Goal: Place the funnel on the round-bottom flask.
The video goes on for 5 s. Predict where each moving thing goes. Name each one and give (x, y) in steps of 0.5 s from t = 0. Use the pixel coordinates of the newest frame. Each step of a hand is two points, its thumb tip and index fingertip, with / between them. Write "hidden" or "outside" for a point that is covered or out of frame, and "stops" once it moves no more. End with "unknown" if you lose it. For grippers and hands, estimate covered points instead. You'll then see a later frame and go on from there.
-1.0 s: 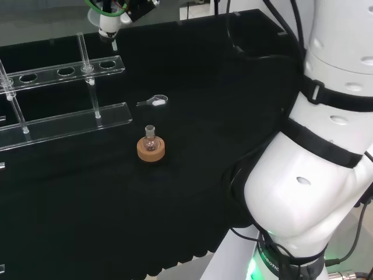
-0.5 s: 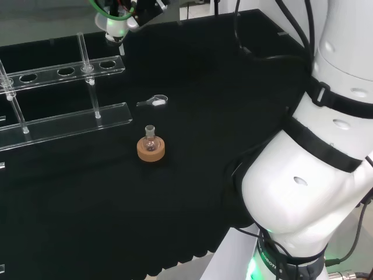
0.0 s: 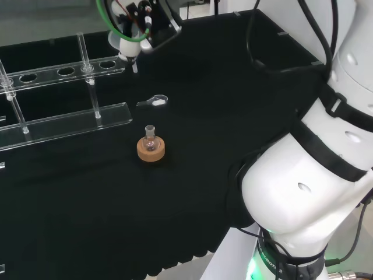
translucent plastic funnel: (124, 47) (129, 67) (135, 82) (139, 93) (142, 100) (143, 106) (144, 109) (144, 110) (144, 111) (143, 114) (143, 116)
white robot hand: (128, 62)/(135, 57) (133, 84)/(139, 77) (138, 99)/(145, 92) (141, 109)/(148, 102) (143, 116)/(150, 109) (144, 120)/(151, 113) (145, 123)/(152, 116) (145, 124)/(152, 117) (145, 125)/(152, 118) (144, 128)/(152, 121) (143, 130)/(151, 122)

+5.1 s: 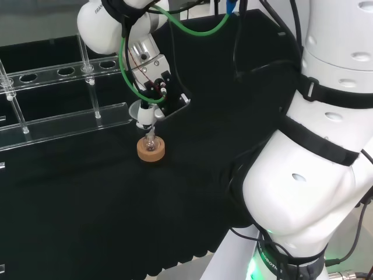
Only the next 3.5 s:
white robot hand: (143, 131)/(151, 123) (142, 133)/(150, 124) (142, 132)/(150, 125) (142, 132)/(150, 125) (139, 132)/(152, 124) (139, 132)/(152, 124) (137, 133)/(154, 124) (135, 133)/(156, 124)

